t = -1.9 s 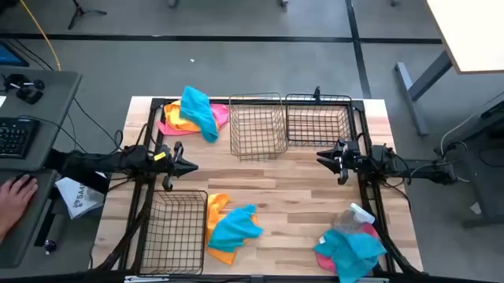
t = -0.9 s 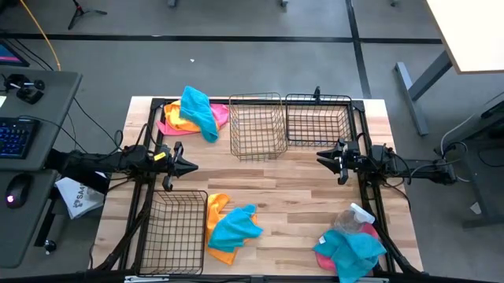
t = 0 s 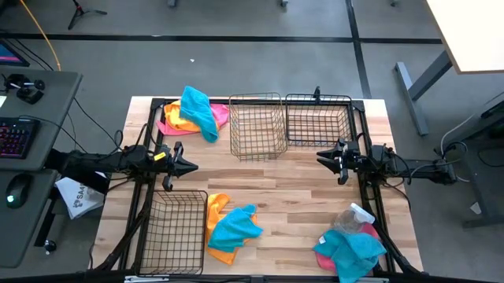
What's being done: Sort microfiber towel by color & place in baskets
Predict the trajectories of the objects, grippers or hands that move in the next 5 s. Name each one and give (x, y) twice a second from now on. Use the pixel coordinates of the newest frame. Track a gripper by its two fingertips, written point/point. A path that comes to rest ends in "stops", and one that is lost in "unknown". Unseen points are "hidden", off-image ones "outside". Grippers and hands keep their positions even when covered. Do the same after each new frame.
robot's left gripper: (198, 168)/(198, 169) (198, 168)/(198, 168) (198, 168)/(198, 168) (198, 168)/(198, 169) (173, 123)/(173, 123) (188, 115)/(188, 115) (203, 103)/(203, 103) (198, 121)/(198, 121) (203, 133)/(207, 139) (207, 128)/(209, 138) (210, 131)/(211, 134)

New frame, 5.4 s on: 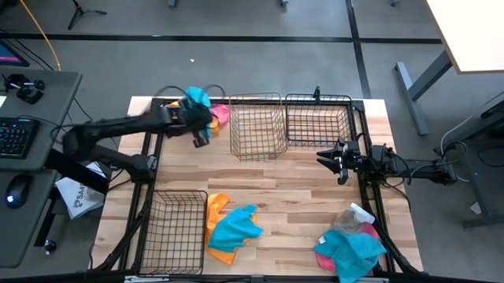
teal microfiber towel: (198, 109) (192, 145) (186, 181) (183, 213) (188, 227) (186, 229) stops
robot's left gripper: (202, 118)/(202, 118) (191, 128)/(191, 128) (165, 174)/(165, 174) (165, 234)/(165, 234) (177, 226)/(178, 227) (196, 214)/(197, 221) (231, 181)/(231, 193) (233, 204)/(235, 215) (231, 207)/(233, 219) (235, 212)/(236, 220) (253, 204)/(253, 204)

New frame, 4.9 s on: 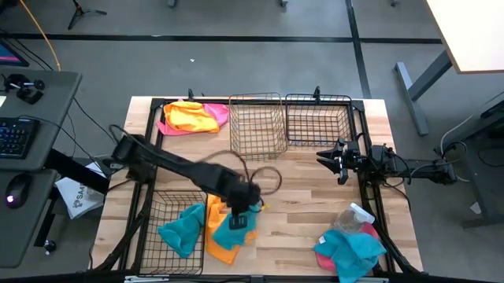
teal microfiber towel: (235, 226) (225, 219) (192, 217) (174, 218) (177, 224) (179, 230) stops
robot's left gripper: (247, 209)/(247, 209) (203, 218)/(203, 218) (164, 204)/(164, 204) (174, 250)/(174, 250) (178, 236)/(179, 240) (188, 231)/(186, 243) (250, 167)/(252, 182) (292, 170)/(293, 179) (280, 125)/(281, 135) (265, 106)/(265, 117) (239, 110)/(239, 122)
robot's right gripper: (317, 159)/(317, 154) (317, 159)/(317, 154) (317, 159)/(317, 154) (317, 159)/(317, 154) (317, 159)/(317, 154) (317, 159)/(317, 154) (317, 159)/(317, 154) (317, 159)/(317, 154) (333, 135)/(330, 134) (343, 123)/(340, 118) (301, 158)/(294, 156)

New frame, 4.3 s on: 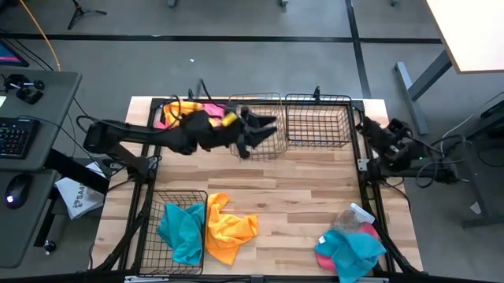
robot's left gripper: (276, 117)/(277, 127) (247, 106)/(247, 118) (237, 117)/(238, 129) (237, 117)/(237, 130) (237, 117)/(238, 128) stops
robot's right gripper: (369, 122)/(363, 118) (308, 132)/(304, 129) (295, 209)/(293, 208) (342, 275)/(345, 271) outside (348, 281)/(354, 277) (343, 270)/(349, 265) (343, 271)/(350, 264) (346, 267)/(360, 255) (352, 267)/(366, 256) (355, 260)/(367, 253)

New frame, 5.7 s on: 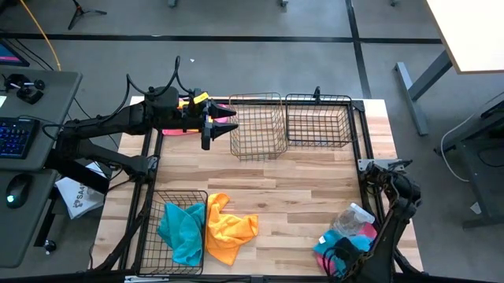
teal microfiber towel with white tag: (346, 253) (347, 253) (348, 252) (348, 252) (347, 251) (345, 252) (331, 246) (310, 235) (258, 187) (234, 167) (234, 168)
robot's left gripper: (236, 114)/(238, 125) (236, 112)/(238, 124) (236, 112)/(238, 124) (236, 112)/(238, 123) (236, 112)/(238, 123) (236, 112)/(238, 123) (236, 111)/(238, 122) (237, 108)/(239, 120) (220, 112)/(218, 125) (209, 122)/(206, 137) (235, 140)/(227, 158)
robot's right gripper: (360, 263)/(360, 263) (337, 279)/(337, 279) (358, 281)/(366, 277) (355, 271)/(371, 263) (353, 257)/(370, 250) (363, 254)/(364, 253) (345, 281)/(345, 281) (296, 208)/(296, 208) (245, 158)/(245, 158) (228, 136)/(228, 136) (230, 143)/(230, 143)

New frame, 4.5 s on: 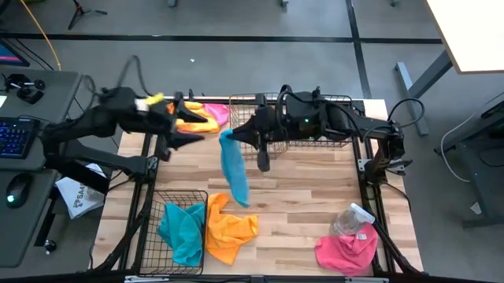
teal microfiber towel with white tag: (234, 167) (234, 168) (234, 168) (236, 168) (239, 167) (240, 163) (206, 158) (190, 184) (182, 214) (182, 230) (173, 225)
robot's left gripper: (209, 122)/(206, 137) (235, 140)/(227, 158) (247, 150)/(240, 167) (248, 154)/(242, 171) (252, 158)/(247, 173) (252, 157)/(251, 161) (218, 159)/(218, 159) (176, 184)/(176, 184) (168, 244)/(168, 244) (173, 261)/(173, 261) (167, 237)/(167, 237)
robot's right gripper: (228, 136)/(228, 136) (230, 143)/(230, 143) (229, 145)/(229, 145) (234, 139)/(234, 139) (236, 136)/(236, 136) (237, 137)/(237, 134) (256, 131)/(257, 109) (283, 134)/(287, 116) stops

